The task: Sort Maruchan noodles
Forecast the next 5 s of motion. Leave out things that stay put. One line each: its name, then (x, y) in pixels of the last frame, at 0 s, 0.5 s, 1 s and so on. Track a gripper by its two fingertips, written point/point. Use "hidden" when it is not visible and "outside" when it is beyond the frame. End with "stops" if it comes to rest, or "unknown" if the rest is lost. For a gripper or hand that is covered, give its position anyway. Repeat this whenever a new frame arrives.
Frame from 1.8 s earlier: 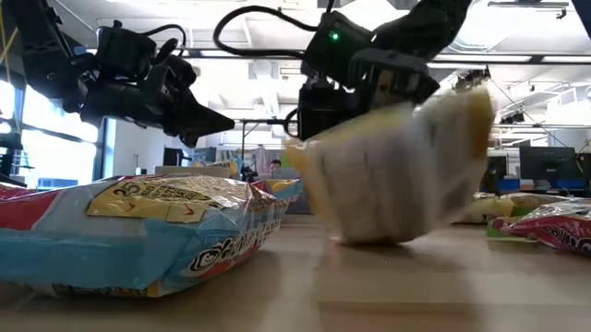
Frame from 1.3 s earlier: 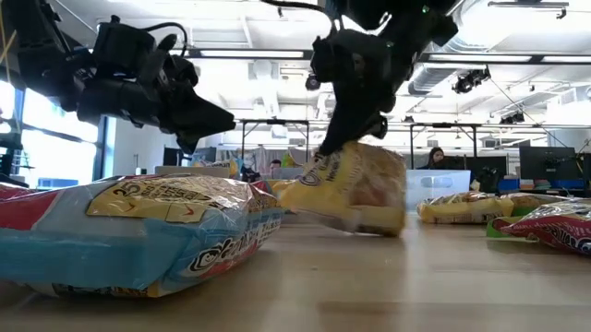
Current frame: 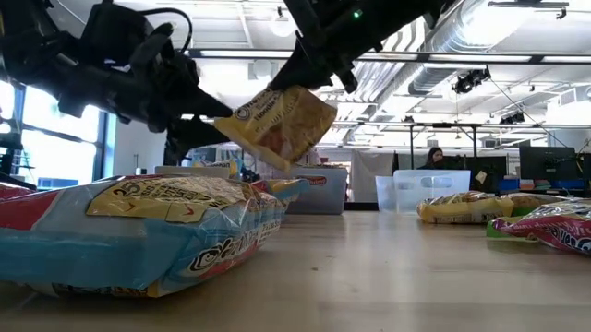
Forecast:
yellow Maruchan noodle packet: (280, 126) (278, 123) (278, 123) (287, 127) (294, 135) (285, 147) (282, 150) (280, 149) (291, 130) (375, 113) (406, 159)
robot's left gripper: (236, 136)/(233, 113) (241, 143)/(242, 128) (245, 125)/(244, 124) (252, 132)/(252, 131) (260, 122)/(260, 122) (261, 117)/(261, 117) (265, 111)/(265, 110) (267, 107)/(267, 106) (250, 83)/(248, 76) (221, 99)/(219, 93) (221, 100)/(219, 94)
robot's right gripper: (274, 87)/(274, 87) (270, 80)/(270, 80) (272, 73)/(280, 80) (277, 49)/(282, 73) (282, 94)/(286, 120) (284, 105)/(289, 128) (281, 108)/(282, 134) (278, 132)/(279, 147) (299, 117)/(298, 123) (377, 113)/(375, 113) (403, 158)/(401, 157)

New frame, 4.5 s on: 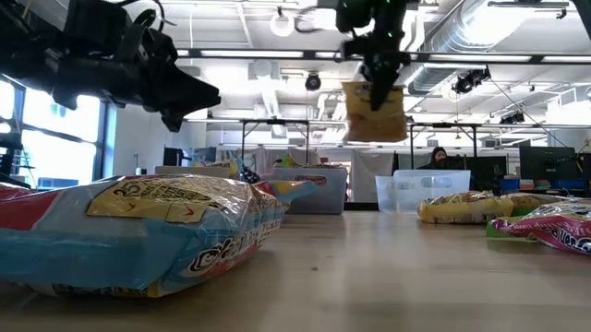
yellow Maruchan noodle packet: (375, 113) (406, 159) (405, 168) (403, 177) (402, 183) stops
robot's left gripper: (221, 99)/(219, 93) (221, 100)/(219, 94) (222, 101)/(220, 95) (222, 101)/(220, 95) (222, 103)/(220, 97) (221, 110)/(220, 104) (217, 124)/(216, 118) (220, 139)/(220, 134) (242, 137)/(242, 132) (235, 130)/(235, 129) (232, 130)/(232, 130)
robot's right gripper: (377, 113)/(375, 113) (403, 158)/(401, 157) (399, 172)/(397, 171) (403, 176)/(399, 173) (391, 145)/(390, 142) (389, 118)/(389, 118) (355, 100)/(355, 100) (351, 81)/(351, 82) (329, 122)/(339, 144) (274, 171)/(295, 199) (252, 187)/(272, 212)

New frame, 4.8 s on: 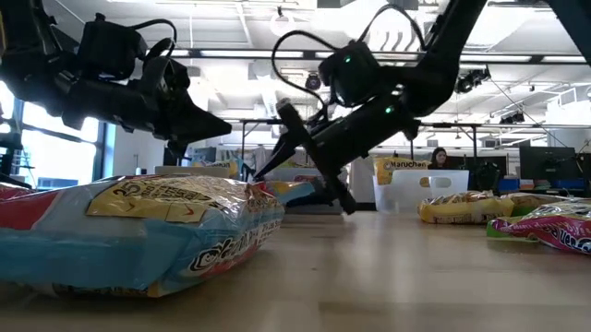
blue Maruchan beef noodle packet: (260, 200) (258, 199) (257, 199) (258, 204) (258, 204) (257, 203) (255, 200) (250, 198) (232, 185) (224, 177) (221, 174)
robot's left gripper: (232, 130)/(232, 130) (232, 130)/(232, 130) (208, 105)/(208, 105) (203, 97)/(203, 97) (196, 129)/(195, 125) (196, 130)/(195, 125) (195, 132)/(194, 127) (196, 134)/(196, 128) (212, 122)/(211, 117) (210, 118)/(206, 111) (225, 137)/(215, 127)
robot's right gripper: (255, 180)/(277, 208) (258, 195)/(270, 208) (253, 163)/(254, 165) (250, 122)/(251, 123) (304, 169)/(319, 176) (291, 196)/(311, 213) (280, 181)/(297, 200) (265, 181)/(277, 197) (238, 168)/(239, 169) (226, 158)/(226, 158) (224, 157)/(224, 157)

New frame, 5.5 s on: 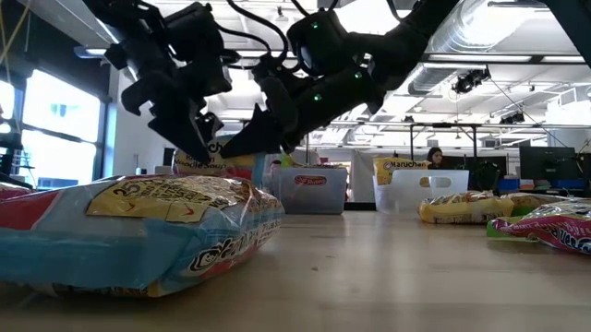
blue Maruchan beef noodle packet: (219, 176) (223, 176) (228, 186) (234, 196) (236, 200) (236, 200) (237, 192) (239, 180) (255, 162) (266, 156) (264, 148)
robot's left gripper: (220, 167)/(208, 163) (223, 147)/(223, 147) (226, 139)/(226, 139) (246, 143)/(244, 142) (260, 171)/(258, 169) (251, 194)/(247, 189) (243, 192)/(241, 190) (245, 163)/(245, 163) (265, 137)/(265, 137) (272, 133)/(272, 133) (282, 128)/(282, 128)
robot's right gripper: (223, 154)/(223, 154) (226, 122)/(231, 127) (267, 111)/(270, 115) (277, 147)/(286, 155) (276, 144)/(283, 153) (275, 143)/(282, 151) (276, 143)/(283, 152) (286, 142)/(293, 153) (290, 129)/(300, 152) (287, 137)/(296, 159) (269, 153)/(279, 168)

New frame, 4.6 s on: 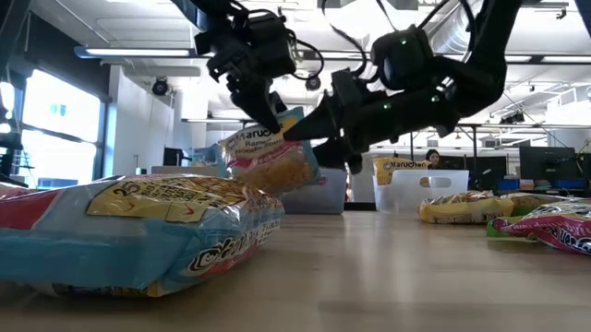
blue Maruchan beef noodle packet: (268, 155) (263, 147) (259, 138) (254, 130) (253, 127) (250, 127) (234, 128) (215, 128) (205, 141) (205, 150) (205, 160)
robot's left gripper: (277, 131)/(277, 131) (282, 125)/(282, 125) (265, 91)/(261, 83) (254, 102)/(247, 88) (253, 121)/(245, 109) (248, 118)/(248, 117) (230, 128)/(230, 128) (213, 117)/(213, 117) (201, 139)/(201, 139) (203, 158)/(203, 158) (201, 160)/(200, 160)
robot's right gripper: (282, 140)/(292, 162) (270, 152)/(276, 163) (267, 140)/(270, 146) (265, 130)/(267, 135) (263, 119)/(265, 125) (263, 118)/(266, 126) (263, 119)/(269, 130) (264, 125)/(269, 134) (264, 129)/(269, 137) (264, 132)/(270, 140) (265, 135)/(270, 143)

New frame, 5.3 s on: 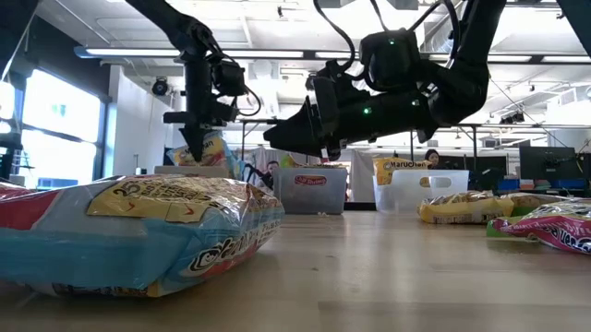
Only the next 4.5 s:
blue Maruchan beef noodle packet: (204, 163) (197, 165) (195, 167) stops
beige box: (191, 191) (183, 191) stops
robot's left gripper: (197, 159)/(197, 159) (195, 158)/(194, 159) (200, 150)/(198, 151) (203, 138)/(203, 138) (179, 148)/(180, 146) (176, 166)/(175, 166) (183, 162)/(183, 162) (186, 154)/(186, 154) (186, 148)/(186, 148) (182, 158)/(182, 159)

